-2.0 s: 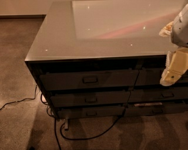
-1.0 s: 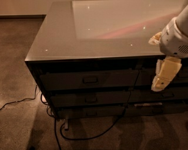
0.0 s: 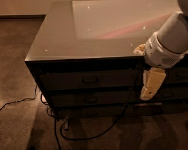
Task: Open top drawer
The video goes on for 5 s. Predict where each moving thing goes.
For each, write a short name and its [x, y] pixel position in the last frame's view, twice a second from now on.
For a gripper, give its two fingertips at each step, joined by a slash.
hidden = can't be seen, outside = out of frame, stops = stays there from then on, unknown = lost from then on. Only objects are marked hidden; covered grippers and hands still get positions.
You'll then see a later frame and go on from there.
robot gripper: [134, 52]/[142, 98] [131, 56]/[137, 103] [128, 61]/[131, 109] [122, 64]/[122, 111] [108, 65]/[108, 106] [104, 67]/[102, 105] [101, 70]/[98, 106] [99, 71]/[95, 104] [96, 71]/[92, 102] [96, 67]/[91, 97] [96, 66]/[91, 95]

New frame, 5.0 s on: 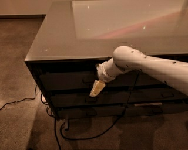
gray drawer with metal handle: [89, 80] [89, 80] [89, 80] [89, 80] [89, 80] [89, 80] [89, 80] [89, 80] [89, 80] [89, 82] [89, 84]
robot gripper: [96, 66]/[91, 95] [93, 68]/[89, 98] [93, 71]/[90, 100] [94, 70]/[90, 99] [95, 69]/[90, 98] [97, 69]/[92, 95] [96, 69]/[91, 95] [94, 71]/[89, 93] [91, 77]/[88, 88] [91, 79]/[89, 88] [91, 80]/[89, 88]

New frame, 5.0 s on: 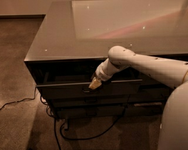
gray drawer with metal handle: [89, 84] [89, 84] [89, 84] [89, 83] [89, 83] [89, 84] [90, 85] [90, 89] [90, 91] [91, 93] [91, 95]
green chip bag: [90, 68] [90, 68] [90, 67] [90, 67] [90, 67] [90, 68] [90, 69] [90, 74] [90, 77] [91, 79] [91, 81]
robot gripper: [91, 80]/[89, 88] [91, 80]/[89, 88] [90, 80]/[89, 87] [91, 77]/[89, 89] [96, 72]/[91, 99] [96, 74]/[92, 100] [93, 74]/[92, 95] [95, 86]/[94, 98] [95, 92]/[94, 101] [97, 95]/[96, 104] [98, 97]/[98, 108]

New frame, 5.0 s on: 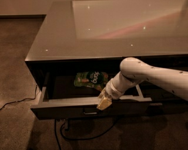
gray drawer with metal handle: [91, 95] [91, 97] [91, 98] [91, 98] [91, 98] [91, 98] [91, 98] [91, 98] [91, 98] [91, 99] [92, 100]
green chip bag: [91, 81] [91, 83] [91, 85] [91, 85] [91, 85] [91, 85] [91, 85] [91, 85] [91, 85] [91, 86] [91, 88]
robot gripper: [98, 97]/[98, 108] [102, 95]/[100, 116] [104, 92]/[101, 120] [105, 90]/[102, 120] [108, 87]/[103, 119] [106, 91]/[103, 110] [105, 99]/[105, 101] [104, 99]/[105, 102] [103, 100]/[104, 103] [102, 101]/[103, 104] [102, 104]/[103, 107]

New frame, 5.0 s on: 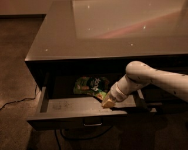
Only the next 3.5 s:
gray drawer with metal handle: [92, 100] [92, 102] [92, 104] [92, 106] [92, 108] [93, 109] [93, 109] [93, 114]
green chip bag: [91, 88] [92, 90] [92, 93] [92, 95] [92, 97] [93, 98] [93, 98] [93, 104]
robot gripper: [102, 104]/[103, 107] [103, 110]/[104, 112] [105, 113]/[106, 115] [107, 115]/[108, 118] [108, 117]/[109, 119] [109, 117]/[110, 120] [109, 117]/[110, 120] [111, 108]/[110, 129]

